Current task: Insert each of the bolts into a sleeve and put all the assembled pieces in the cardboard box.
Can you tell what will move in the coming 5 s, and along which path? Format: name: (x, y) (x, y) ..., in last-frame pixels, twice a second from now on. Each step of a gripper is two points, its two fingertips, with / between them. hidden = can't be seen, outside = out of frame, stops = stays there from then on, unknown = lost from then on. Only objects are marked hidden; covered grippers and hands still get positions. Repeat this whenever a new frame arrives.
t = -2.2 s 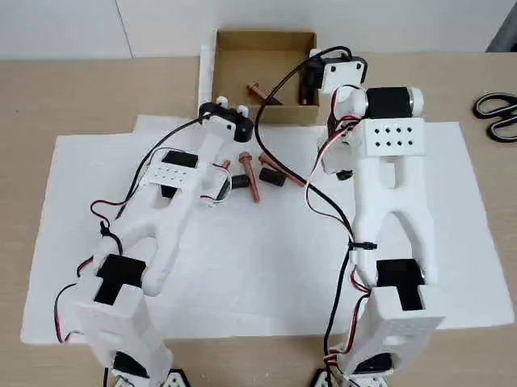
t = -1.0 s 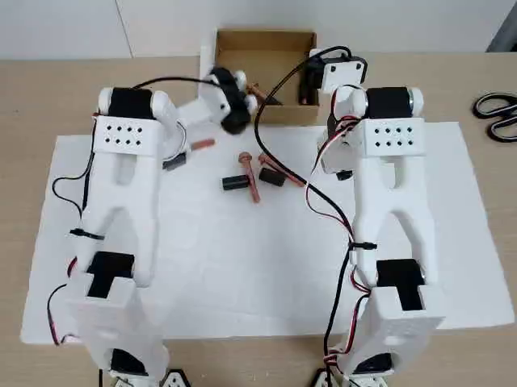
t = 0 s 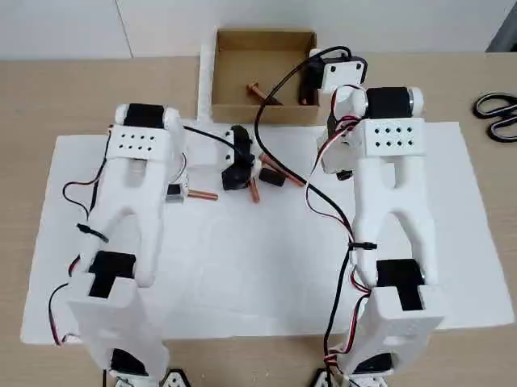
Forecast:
copper-coloured bolt: (189, 193) (193, 201) (195, 207) (195, 207) (195, 207) (195, 207) (195, 207) (195, 207) (194, 207) (190, 206) (186, 204)
left gripper: (183, 187)/(181, 198) (183, 177)/(181, 198) (174, 163)/(175, 190) (132, 138)/(150, 151) (123, 148)/(154, 139) (169, 201)/(195, 186) (171, 209)/(196, 192) (173, 216)/(198, 199) (174, 216)/(197, 201) (176, 206)/(194, 197) (178, 196)/(191, 193)

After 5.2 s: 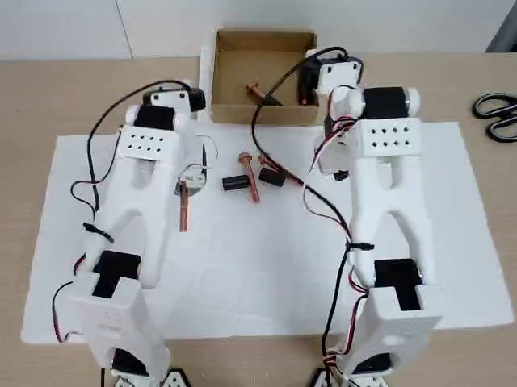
copper-coloured bolt: (184, 204) (183, 160) (167, 133) (168, 138) (170, 140) (176, 136) (192, 120) (224, 99) (204, 134) (222, 157) (226, 158)
black sleeve: (341, 172) hidden hidden (351, 174) (342, 194) (318, 191) (277, 199) (265, 209) stops
left gripper: (179, 192)/(190, 192) (177, 147)/(188, 147) (160, 119)/(173, 119) (161, 124)/(174, 124) (163, 125)/(175, 125) (167, 121)/(181, 120) (182, 104)/(198, 104) (216, 84)/(234, 88) (194, 123)/(212, 127) (212, 148)/(229, 151) (215, 146)/(232, 148)
right gripper: (330, 166)/(348, 164) (334, 156)/(354, 153) (341, 167)/(363, 162) (338, 182)/(360, 176) (331, 198)/(352, 193) (307, 193)/(327, 187) (266, 199)/(285, 190) (254, 210)/(272, 200) stops

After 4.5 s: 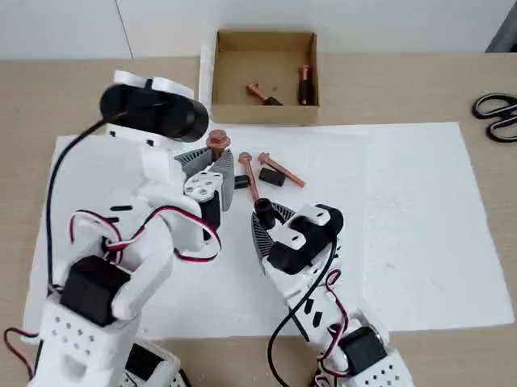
copper-coloured bolt: (222, 157) (226, 158) (228, 165) (230, 172) (230, 173) (235, 172) (241, 172) (245, 178) (250, 188) (251, 199) (254, 204)
left gripper: (212, 148)/(229, 151) (215, 146)/(232, 148) (216, 152)/(233, 154) (218, 159)/(233, 160) (218, 160)/(233, 161) (225, 158)/(240, 160) (231, 158)/(248, 161) (236, 165)/(252, 169) (242, 177)/(257, 181) (246, 191)/(259, 194) (248, 198)/(262, 202)

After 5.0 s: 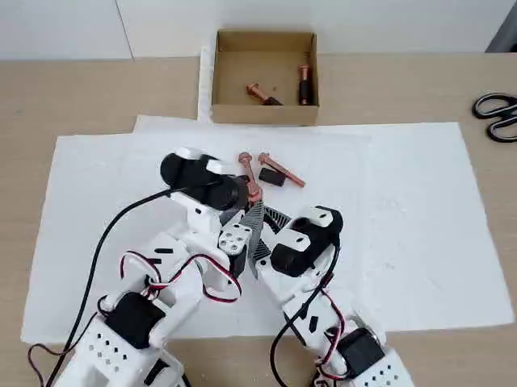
copper-coloured bolt: (254, 204) (255, 207) (254, 214) (284, 202) (328, 189) (339, 127) hidden hidden hidden hidden (288, 91)
black sleeve: hidden (256, 216) (255, 219) (285, 206) (329, 194) (339, 132) hidden hidden hidden hidden (293, 100)
left gripper: (248, 198)/(262, 202) (246, 202)/(282, 215) (221, 198)/(257, 210) (102, 173)/(143, 171) (103, 202)/(145, 202) (106, 206)/(147, 207) (108, 210)/(148, 211) (110, 212)/(149, 214) (110, 212)/(149, 214) (110, 212)/(149, 214) (112, 217)/(151, 218)
right gripper: (244, 216)/(263, 206) (244, 216)/(263, 206) (244, 216)/(263, 206) (274, 206)/(294, 197) (317, 189)/(338, 184) (326, 127)/(350, 122) (299, 92)/(318, 87) (281, 77)/(299, 73) (280, 79)/(304, 73) (280, 59)/(322, 48) (287, 36)/(337, 20)

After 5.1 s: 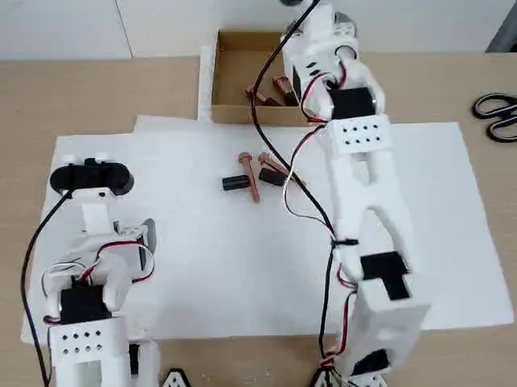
right gripper: (288, 31)/(340, 15) (317, 91)/(364, 80) (267, 144)/(301, 133) (249, 173)/(276, 161) (253, 186)/(276, 173) (254, 186)/(278, 173) (256, 185)/(279, 174) (258, 185)/(280, 174) (261, 182)/(284, 173) (260, 182)/(282, 173) (260, 183)/(279, 175)

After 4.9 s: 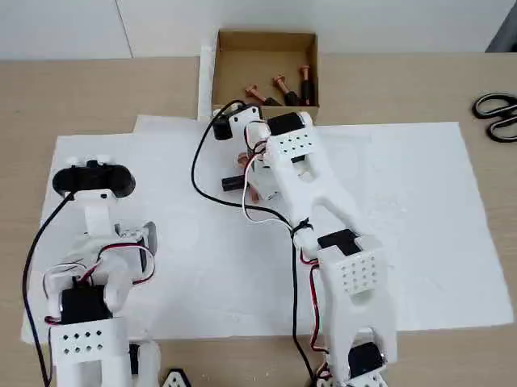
black sleeve: hidden (269, 185) (269, 185) (271, 184) (280, 165) hidden hidden hidden (314, 225) stops
left gripper: (114, 221)/(152, 222) (114, 221)/(152, 222) (114, 221)/(152, 222) (114, 221)/(152, 222) (114, 221)/(152, 222) (115, 221)/(153, 222) (122, 220)/(159, 222) (128, 220)/(165, 222) (133, 219)/(170, 223) stops
right gripper: (260, 182)/(280, 174) (259, 185)/(275, 178) (259, 185)/(275, 179) (261, 184)/(277, 177) (276, 164)/(293, 158) (299, 164)/(316, 160) (301, 184)/(318, 179) (303, 204)/(321, 199) (304, 219)/(323, 215) (304, 218)/(325, 213) (303, 217)/(327, 212)

